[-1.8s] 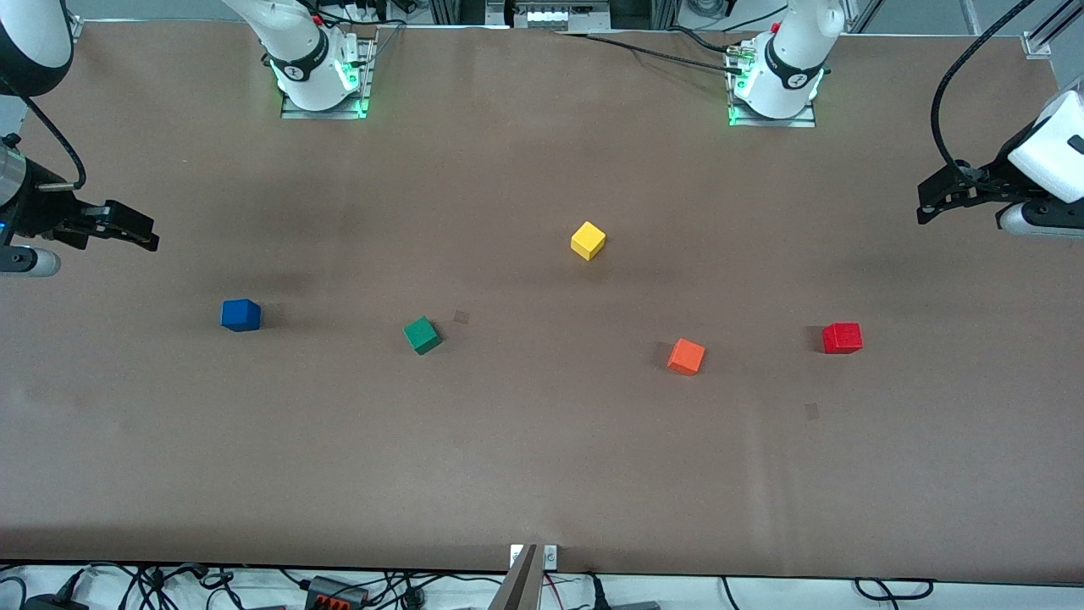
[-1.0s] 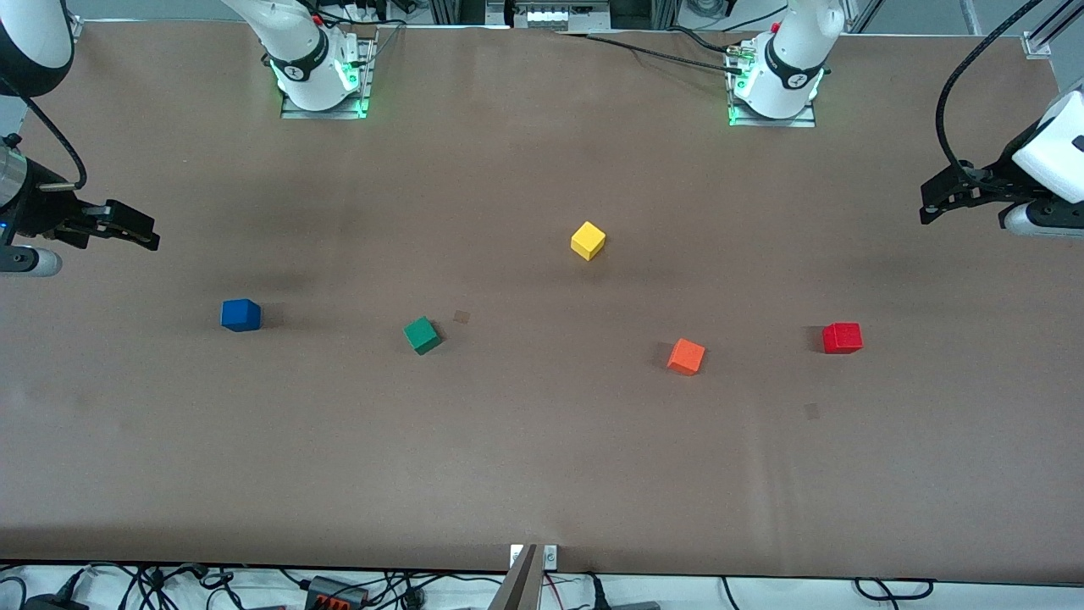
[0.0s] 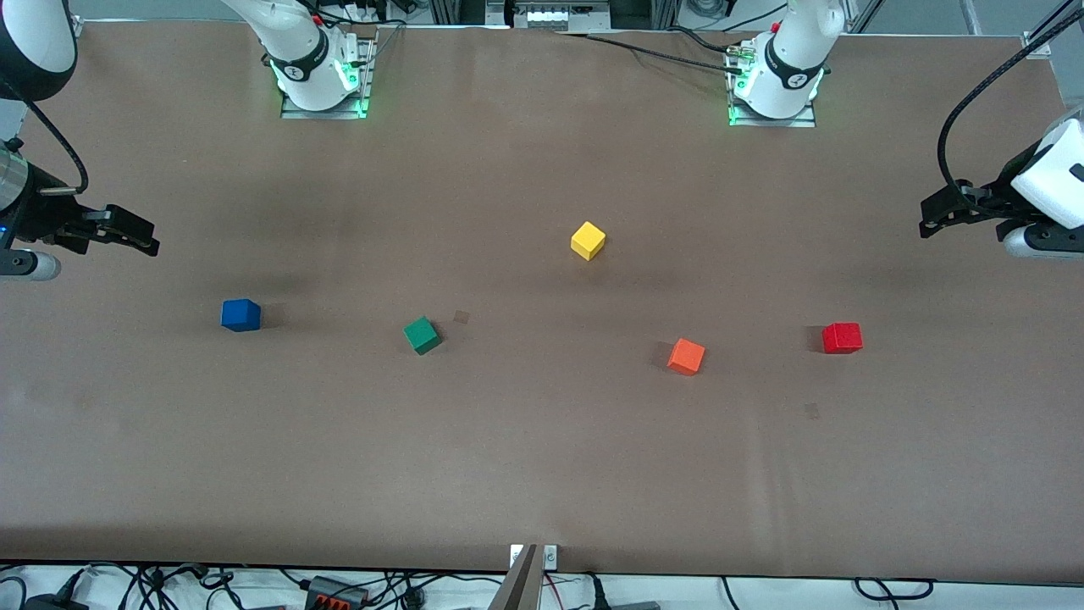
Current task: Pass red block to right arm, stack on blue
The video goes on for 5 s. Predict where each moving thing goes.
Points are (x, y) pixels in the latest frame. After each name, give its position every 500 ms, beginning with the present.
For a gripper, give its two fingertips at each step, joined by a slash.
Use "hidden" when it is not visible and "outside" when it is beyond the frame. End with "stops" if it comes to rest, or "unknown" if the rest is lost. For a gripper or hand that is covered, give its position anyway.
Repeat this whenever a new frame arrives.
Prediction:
red block: (842, 337) (842, 337) (842, 337) (842, 337) (842, 337) (842, 337) (853, 341) (881, 349) (843, 341) (751, 310) (649, 291)
robot's left gripper: (924, 232)/(995, 236) (926, 236)/(996, 240) (916, 304)/(978, 310) (860, 347)/(911, 353) (831, 346)/(877, 350) (821, 339)/(864, 343) (829, 340)/(854, 342) (865, 341)/(895, 349) (839, 334)/(868, 352) (731, 288)/(745, 321) (652, 269)/(656, 311)
robot's right gripper: (88, 248)/(153, 249) (88, 248)/(153, 249) (89, 248)/(153, 249) (96, 249)/(161, 249) (100, 249)/(164, 250) (172, 251)/(232, 244) (246, 276)/(301, 264) (323, 290)/(373, 273) (388, 293)/(419, 284) (410, 296)/(427, 290) (439, 294)/(435, 286)

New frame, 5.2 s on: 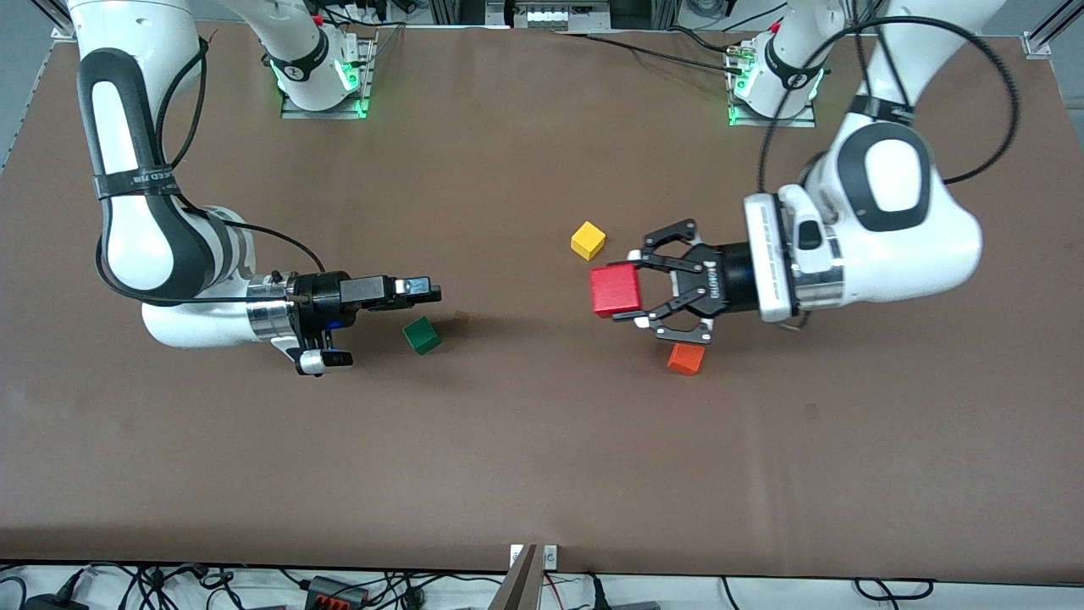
red block: (615, 290) (563, 289) (511, 288) (504, 291) (505, 291) (505, 291) (505, 291) (503, 293) (499, 297) (496, 300) (461, 320)
robot's left gripper: (610, 271)/(614, 314) (533, 278)/(541, 320) (491, 272)/(500, 311) (494, 277)/(504, 316) (495, 277)/(504, 316) (495, 277)/(504, 316) (495, 277)/(504, 316) (494, 277)/(504, 316) (495, 275)/(506, 319) (502, 262)/(518, 329) (579, 266)/(583, 334)
robot's right gripper: (440, 292)/(431, 284) (446, 291)/(430, 284) (454, 287)/(435, 282) (474, 279)/(461, 274) (493, 285)/(489, 278) (503, 293)/(500, 288) (507, 298)/(501, 295) (520, 294)/(516, 289) (523, 294)/(519, 288) (523, 294)/(518, 289) (477, 322)/(479, 315)

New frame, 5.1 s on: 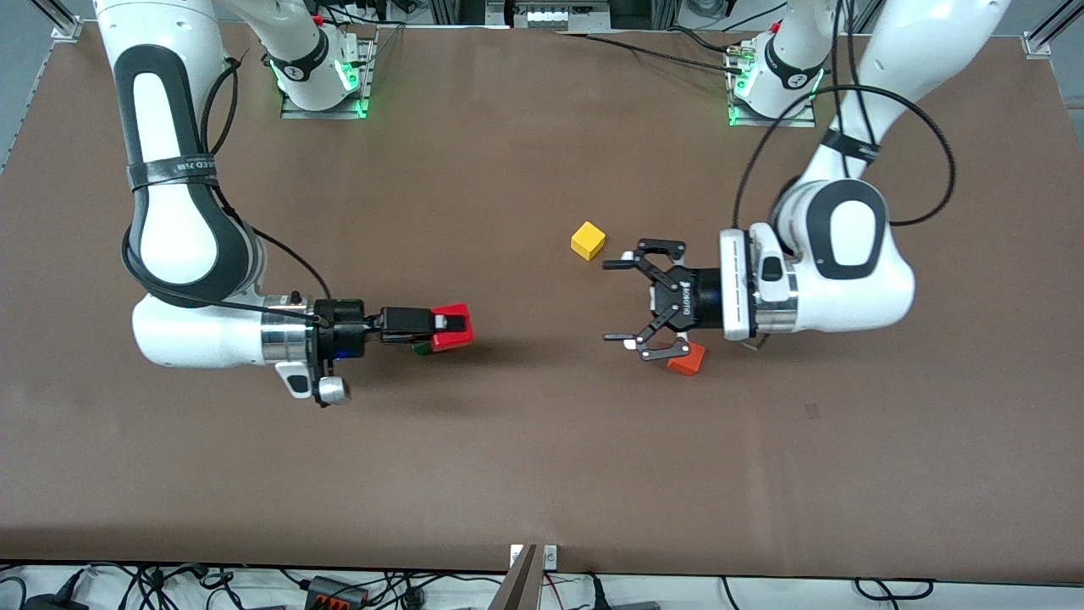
red block: (449, 327) (356, 329) (271, 313) (220, 300) (219, 305) (215, 308) (218, 308) stops
robot's left gripper: (601, 267)/(602, 334) (687, 260)/(683, 320) (768, 262)/(780, 316) (842, 252)/(881, 294) (894, 201)/(960, 216) (901, 203)/(964, 200) (913, 203)/(977, 196) (909, 206)/(976, 202) stops
robot's right gripper: (459, 329)/(464, 322) (353, 331)/(371, 324) (264, 313)/(289, 309) (210, 301)/(238, 298) (209, 306)/(237, 305) stops

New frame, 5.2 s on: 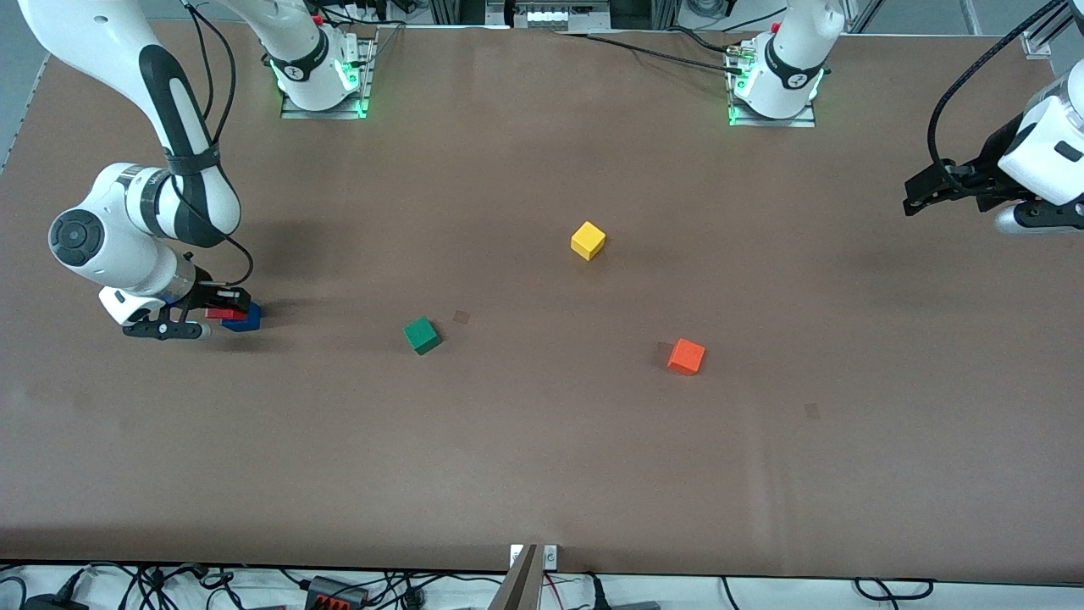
robot's left gripper: (908, 209)/(976, 207) (907, 210)/(974, 207) (901, 209)/(970, 207) (910, 220)/(979, 217) (912, 224)/(982, 221) (911, 228)/(980, 225) (903, 237)/(971, 234) (901, 245)/(968, 243) (905, 256)/(973, 253) (913, 258)/(982, 255) (912, 261)/(982, 258)
robot's right gripper: (215, 307)/(243, 308) (206, 304)/(251, 306) (173, 296)/(221, 297) (101, 276)/(159, 277) (74, 268)/(135, 271) (74, 275)/(137, 278) (38, 280)/(105, 284) (29, 272)/(97, 276) (59, 233)/(123, 237) (69, 226)/(134, 230) (66, 228)/(131, 231)

